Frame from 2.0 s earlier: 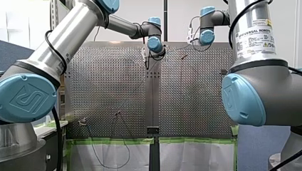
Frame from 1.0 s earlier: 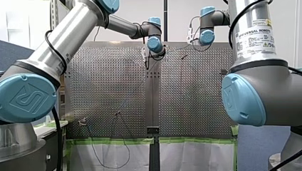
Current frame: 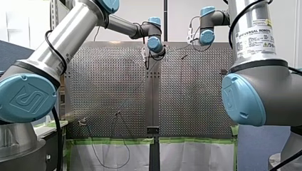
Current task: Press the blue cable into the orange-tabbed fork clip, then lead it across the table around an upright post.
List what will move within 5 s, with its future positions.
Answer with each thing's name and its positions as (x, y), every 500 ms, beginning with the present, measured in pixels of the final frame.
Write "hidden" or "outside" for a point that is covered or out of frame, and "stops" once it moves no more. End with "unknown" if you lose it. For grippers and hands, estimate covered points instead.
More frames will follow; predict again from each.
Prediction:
robot's right gripper: (203, 41) (203, 40) (203, 41) (203, 41) (203, 41) (204, 41) (206, 41) (210, 41) (212, 41) stops

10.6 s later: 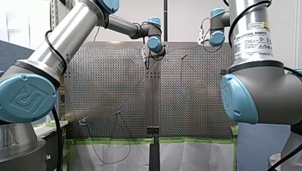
blue cable: (126, 102) (127, 103) (127, 103) (126, 106) (126, 106) (126, 105) (126, 105) (128, 104) (131, 101) (135, 98) (139, 95)
robot's left gripper: (163, 52) (165, 58) (166, 62) (166, 62) (164, 59) (165, 49) (164, 54) (164, 63) (163, 66) stops
robot's right gripper: (214, 41) (214, 41) (214, 42) (203, 54) (203, 53) (204, 50) (204, 59) (203, 73) (206, 87) (211, 105) (216, 115)

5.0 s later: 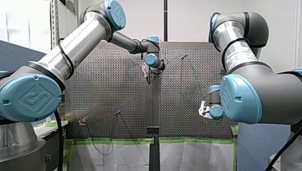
blue cable: (139, 95) (140, 94) (142, 93) (143, 92) (143, 92) (143, 91) (144, 90) stops
robot's left gripper: (163, 66) (162, 64) (162, 67) (161, 70) (160, 71) (163, 73) (165, 72) (164, 71) (164, 70) (165, 71) (167, 67)
robot's right gripper: (216, 115) (222, 125) (226, 132) stops

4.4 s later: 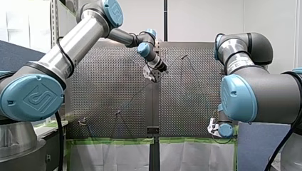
robot's left gripper: (165, 71) (166, 68) (171, 65) (168, 55) (160, 46) (154, 36) (150, 27) (146, 19) (147, 31) (146, 44) (144, 52)
robot's right gripper: (226, 133) (226, 133) (225, 132) (225, 133) (223, 133) (222, 132) (220, 132) stops

